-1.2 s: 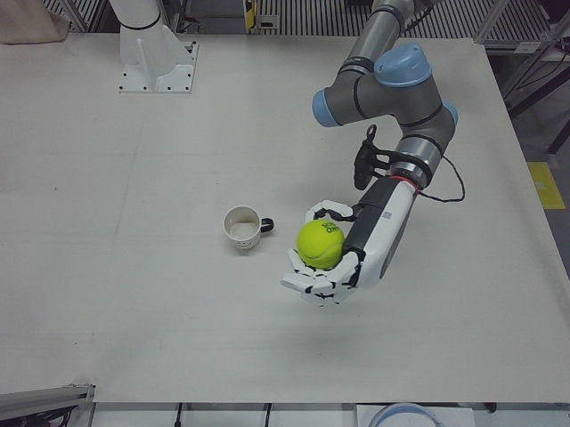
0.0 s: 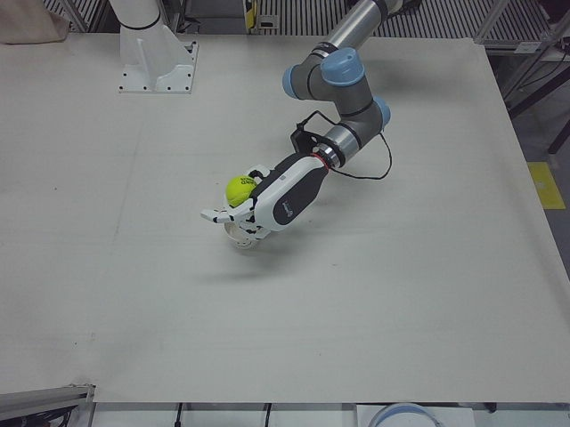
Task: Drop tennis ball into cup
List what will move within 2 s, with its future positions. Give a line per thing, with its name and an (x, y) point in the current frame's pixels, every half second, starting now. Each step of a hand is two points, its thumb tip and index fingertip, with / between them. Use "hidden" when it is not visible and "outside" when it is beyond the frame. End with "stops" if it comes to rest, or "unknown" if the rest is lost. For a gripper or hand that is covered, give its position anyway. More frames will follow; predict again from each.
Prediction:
yellow tennis ball: (242, 193) (244, 213) (244, 223) (245, 226) (246, 230)
robot hand: (244, 182)/(212, 218) (240, 190)/(213, 218) (272, 212)/(252, 246) (326, 242)/(314, 293) (376, 270)/(372, 335)

